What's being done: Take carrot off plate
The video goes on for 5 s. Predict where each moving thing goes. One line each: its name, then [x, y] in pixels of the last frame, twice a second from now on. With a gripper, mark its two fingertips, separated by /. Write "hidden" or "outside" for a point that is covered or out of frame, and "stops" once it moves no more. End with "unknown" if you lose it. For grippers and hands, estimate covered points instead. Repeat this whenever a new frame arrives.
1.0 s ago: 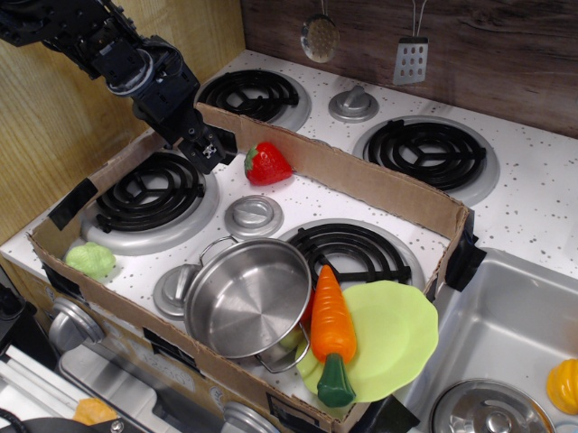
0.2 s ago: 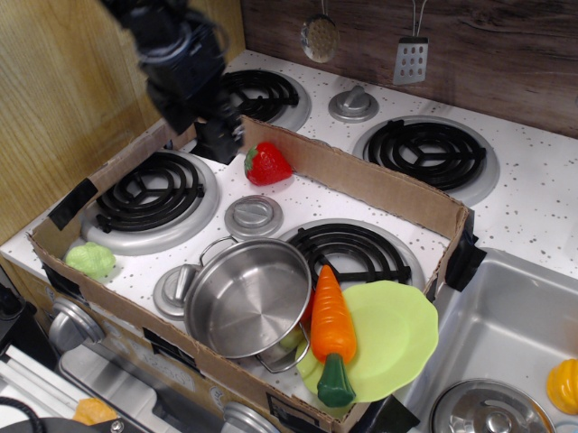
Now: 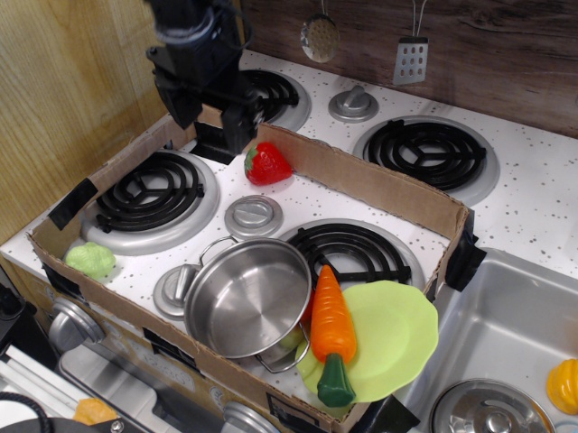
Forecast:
orange toy carrot: [332, 336] [332, 336] [332, 336] [332, 336] [334, 336] [338, 336] [342, 293] [323, 212] [247, 126] [189, 143] [166, 163]
black robot gripper: [185, 125]/[238, 152] [235, 148]/[313, 159] [272, 245]/[366, 244] [279, 331]/[373, 325] [291, 353]/[373, 342] [307, 359]/[370, 348] [312, 318]/[372, 310] [292, 233]/[352, 230] [219, 136]/[266, 147] [163, 147]/[205, 165] [139, 164]/[183, 187]

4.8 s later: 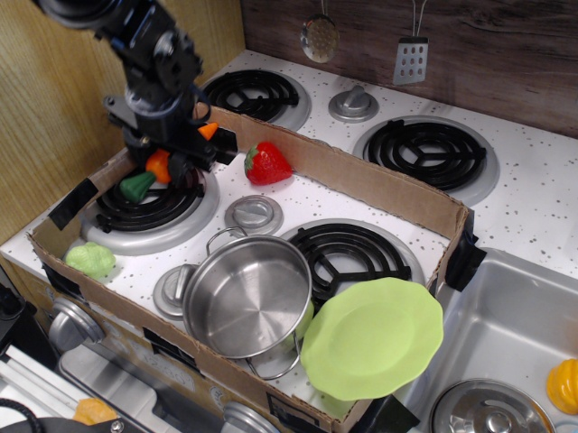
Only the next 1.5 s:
black robot gripper: [141, 165]/[182, 185] [136, 163]/[184, 191] [145, 135]/[197, 171] [149, 112]/[202, 150]

